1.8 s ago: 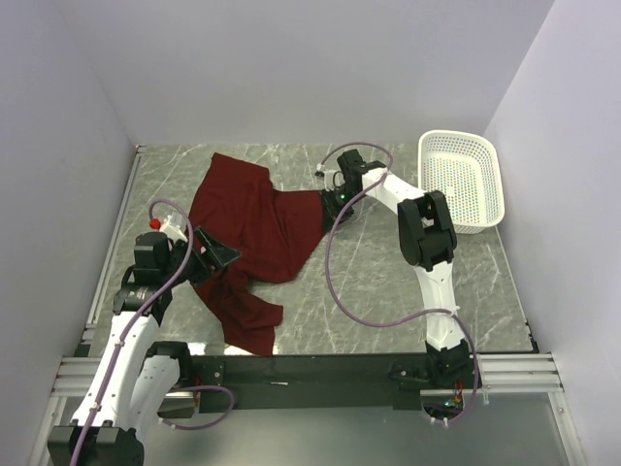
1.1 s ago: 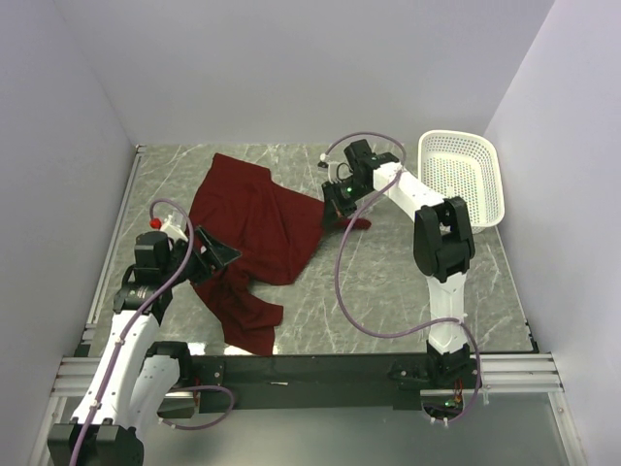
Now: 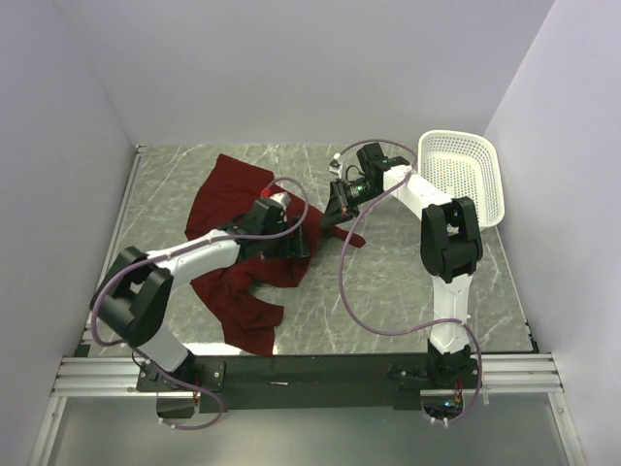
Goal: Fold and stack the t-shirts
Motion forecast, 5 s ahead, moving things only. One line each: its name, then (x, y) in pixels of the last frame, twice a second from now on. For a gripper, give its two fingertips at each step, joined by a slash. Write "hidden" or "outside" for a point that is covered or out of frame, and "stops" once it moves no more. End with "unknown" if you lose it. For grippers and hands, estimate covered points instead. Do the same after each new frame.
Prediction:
dark red t-shirt: (252, 247) (252, 247) (252, 247) (250, 249) (251, 249) (251, 250) (251, 252) (251, 252) (253, 254) (263, 261) (270, 266)
robot's left gripper: (286, 255)/(308, 253) (309, 250)/(312, 250) (301, 241)/(301, 241) (298, 244)/(298, 244) (297, 244)/(297, 244) (299, 238)/(299, 238) (301, 235)/(301, 235) (301, 233)/(301, 233) (301, 234)/(301, 234) (279, 217)/(294, 217) (252, 226)/(276, 227)
robot's right gripper: (320, 227)/(320, 227) (320, 227)/(320, 227) (329, 230)/(332, 231) (338, 242)/(346, 241) (333, 259)/(335, 259) (322, 262)/(328, 256) (302, 252)/(312, 246) (304, 245)/(314, 241) (310, 244)/(310, 244) (341, 299)/(341, 299) (382, 334)/(379, 328)

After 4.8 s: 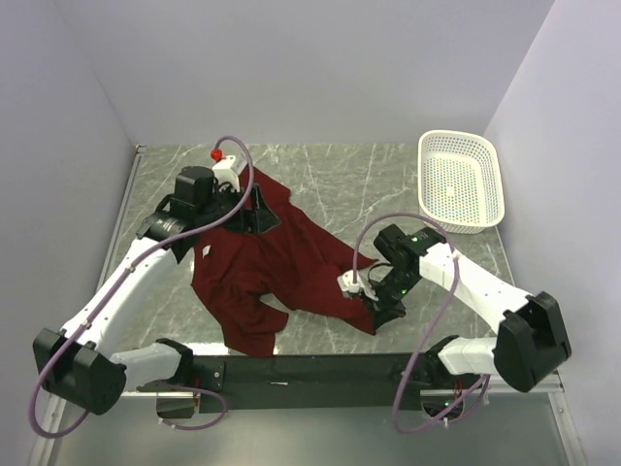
dark red t-shirt: (270, 266) (270, 265) (270, 264) (271, 262) (272, 258) (274, 254) (281, 214) (293, 161) (276, 238) (278, 276) (283, 275)
robot's left gripper: (256, 218)/(278, 221) (242, 223)/(266, 221) (218, 207)/(240, 202) (223, 183)/(243, 179) (236, 187)/(240, 186) (223, 183)/(223, 183) (183, 137)/(183, 137) (88, 89)/(88, 89) (104, 79)/(104, 79) (223, 181)/(223, 181) (228, 171)/(228, 171)
robot's right gripper: (372, 328)/(372, 328) (381, 297)/(384, 287) (362, 257)/(370, 254) (360, 259)/(368, 256) (352, 262)/(358, 259) (360, 237)/(360, 237) (380, 179)/(380, 179) (475, 120)/(475, 120) (438, 149)/(438, 149) (384, 219)/(384, 219) (381, 190)/(385, 188)

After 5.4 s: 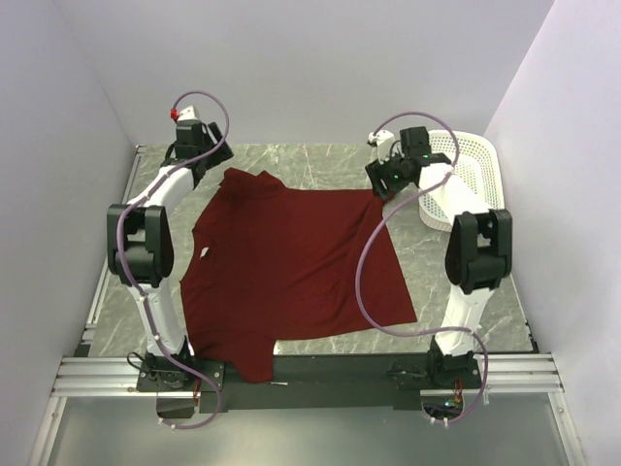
robot's left gripper: (209, 160)/(229, 150) (233, 168)/(248, 159) (223, 175)/(239, 165) (231, 175)/(242, 169) (225, 177)/(240, 170) (222, 168)/(234, 163) (227, 177)/(230, 175) (237, 174)/(237, 174) (261, 222)/(270, 223) (233, 221)/(251, 217) (245, 239)/(252, 235)
robot's right gripper: (374, 194)/(389, 184) (350, 212)/(358, 204) (349, 213)/(356, 205) (352, 211)/(359, 204) (357, 208)/(364, 202) (358, 208)/(365, 202) stops

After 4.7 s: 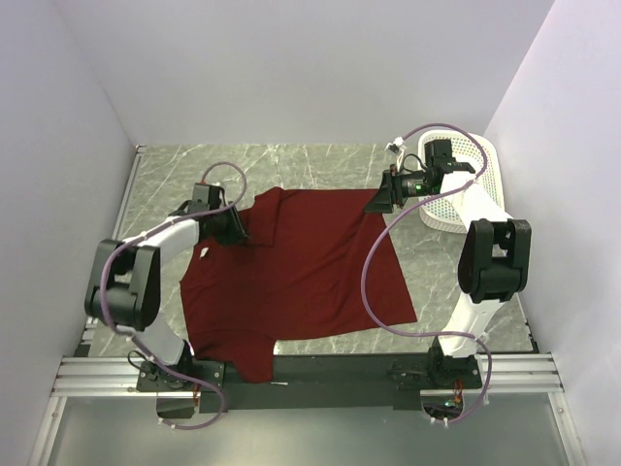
robot's left gripper: (243, 239)/(250, 236) (246, 239)/(253, 236) (247, 239)/(252, 236) (251, 239)/(251, 239) (245, 218)/(245, 218) stops
robot's right gripper: (363, 209)/(368, 204) (363, 209)/(368, 204) (363, 209)/(368, 204) (363, 209)/(369, 204) (384, 194)/(398, 190) (381, 184)/(393, 181) (371, 192)/(382, 190) (376, 200)/(376, 200) (376, 231)/(376, 230) (373, 229)/(391, 215) (378, 221)/(391, 217)

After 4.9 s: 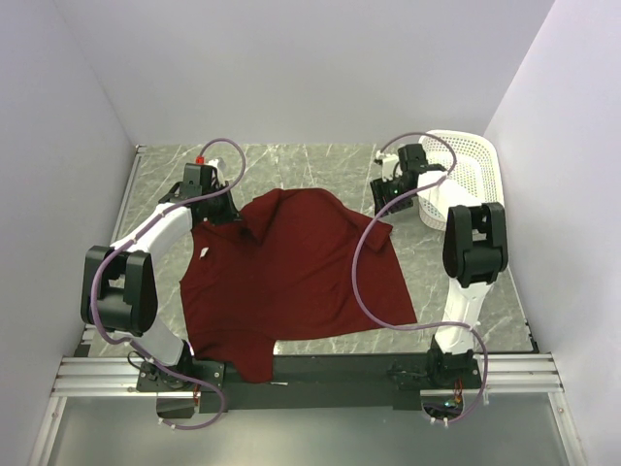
dark red t-shirt: (287, 278) (287, 278) (287, 278) (288, 270) (284, 220) (267, 118) (288, 196) (300, 263) (303, 253) (302, 245) (294, 195)
robot's left gripper: (241, 218)/(241, 218) (241, 218)/(241, 218) (241, 218)/(241, 218) (239, 214)/(239, 214) (206, 134)/(206, 134) (50, 44)/(50, 44) outside (168, 109)/(168, 109) (215, 146)/(215, 146) (211, 133)/(211, 133) (171, 97)/(171, 97)
robot's right gripper: (377, 216)/(390, 212) (380, 228)/(392, 225) (386, 226)/(389, 226) (385, 218)/(385, 218) (408, 113)/(408, 113) (524, 50)/(524, 50) (584, 55)/(584, 55) (416, 138)/(416, 138) (383, 165)/(383, 165) (389, 150)/(389, 150) (398, 134)/(398, 134)

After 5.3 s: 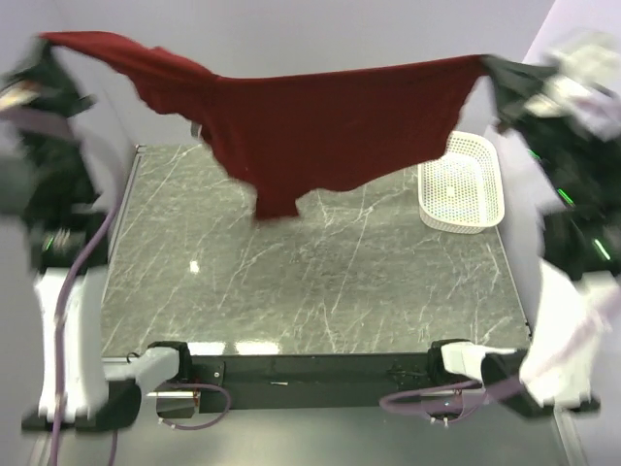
dark red t-shirt: (289, 121) (286, 197) (285, 254) (288, 263) stops
robot's left gripper: (45, 34)/(45, 34) outside (179, 130)/(179, 130) (205, 159)/(205, 159) (201, 159)/(201, 159) (196, 152)/(196, 152) (201, 159)/(201, 159) (204, 162)/(204, 162) (198, 160)/(198, 160) (196, 164)/(196, 164) (200, 169)/(200, 169)
robot's right gripper: (482, 53)/(482, 53) (508, 62)/(508, 62) (399, 171)/(399, 171) (392, 171)/(392, 171) (392, 167)/(392, 167) (388, 177)/(388, 177) (393, 172)/(393, 172) stops

